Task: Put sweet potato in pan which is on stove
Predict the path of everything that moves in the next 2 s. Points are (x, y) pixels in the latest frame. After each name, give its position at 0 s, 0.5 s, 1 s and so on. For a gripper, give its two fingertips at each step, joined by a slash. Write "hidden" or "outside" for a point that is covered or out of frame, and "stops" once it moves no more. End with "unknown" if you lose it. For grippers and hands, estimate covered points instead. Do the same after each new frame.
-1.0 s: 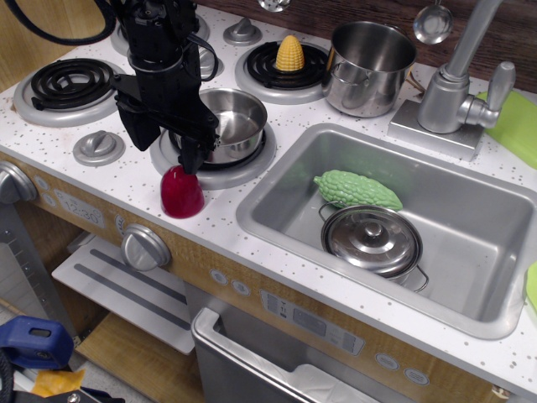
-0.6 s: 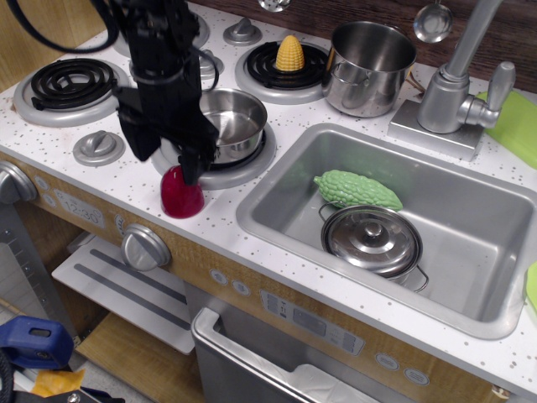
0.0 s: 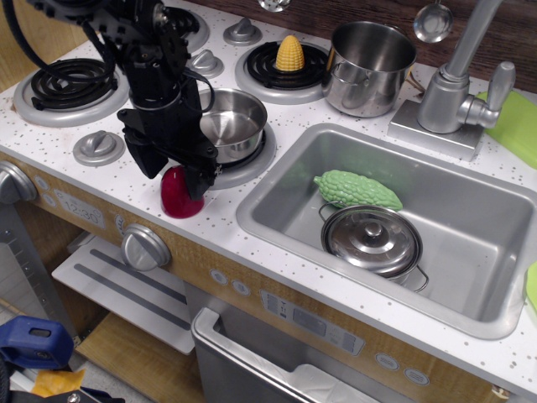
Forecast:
dark red sweet potato: (182, 192) (182, 192) (172, 191) (179, 128) (200, 105)
black robot gripper: (151, 177)/(196, 200) (159, 192)/(198, 208) (151, 191)/(190, 208) (159, 128)/(199, 148) (180, 106)/(219, 124)

